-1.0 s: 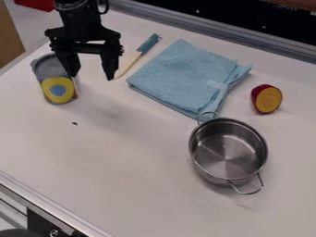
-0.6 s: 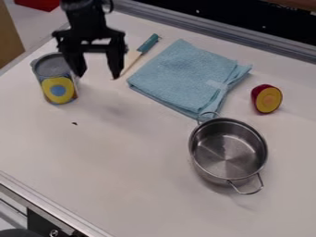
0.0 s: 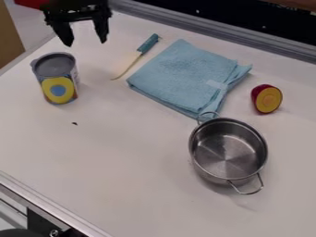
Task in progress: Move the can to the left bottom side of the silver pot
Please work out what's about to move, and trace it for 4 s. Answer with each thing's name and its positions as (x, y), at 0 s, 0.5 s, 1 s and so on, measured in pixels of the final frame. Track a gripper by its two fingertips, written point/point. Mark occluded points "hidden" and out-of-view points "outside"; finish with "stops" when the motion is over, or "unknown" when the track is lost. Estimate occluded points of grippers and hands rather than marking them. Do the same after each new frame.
can with blue and yellow label: (56, 78) (56, 78) (56, 78) (60, 93) (78, 115) (108, 141) (133, 163) (134, 161) (135, 158)
black robot gripper: (69, 46)/(103, 43) (52, 45)/(85, 40) (36, 65)/(73, 56) (34, 86)/(71, 72) (51, 112)/(89, 94) (80, 143)/(117, 118) (101, 158)/(140, 136) (89, 123)/(128, 105) (77, 88)/(116, 75)

